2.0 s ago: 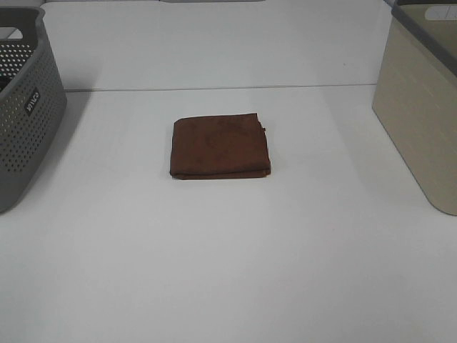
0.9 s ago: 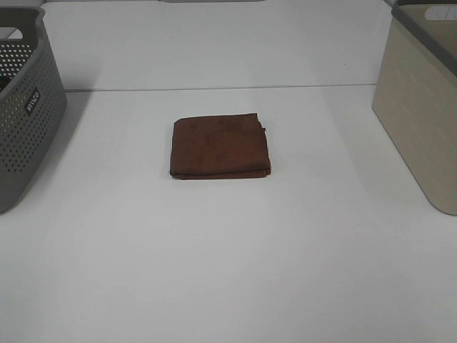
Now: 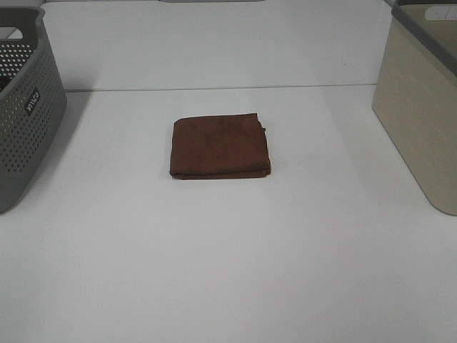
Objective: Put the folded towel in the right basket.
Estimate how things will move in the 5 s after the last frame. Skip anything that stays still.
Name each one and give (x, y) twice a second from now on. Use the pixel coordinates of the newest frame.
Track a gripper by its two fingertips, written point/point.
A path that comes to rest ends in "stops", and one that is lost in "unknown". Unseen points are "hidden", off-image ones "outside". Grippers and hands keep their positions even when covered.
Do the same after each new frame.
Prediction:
black robot gripper: outside outside outside outside outside outside (380, 25)/(417, 24) (301, 59)/(343, 60) (263, 109)/(299, 118) (246, 136)/(277, 148) (235, 149)/(248, 151)

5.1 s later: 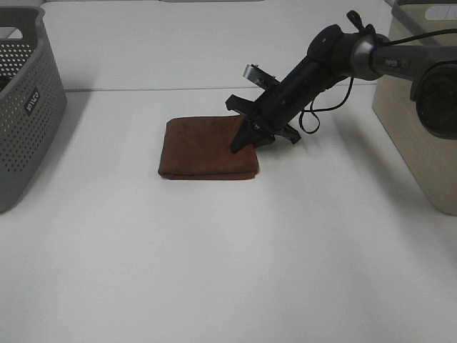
folded brown towel: (209, 148) (236, 117) (297, 50) (377, 20) (451, 19) hidden hidden hidden hidden hidden hidden
black robot gripper: (233, 152)/(240, 151) (243, 110)/(247, 108) outside outside outside outside outside (396, 11)/(454, 19) outside outside outside

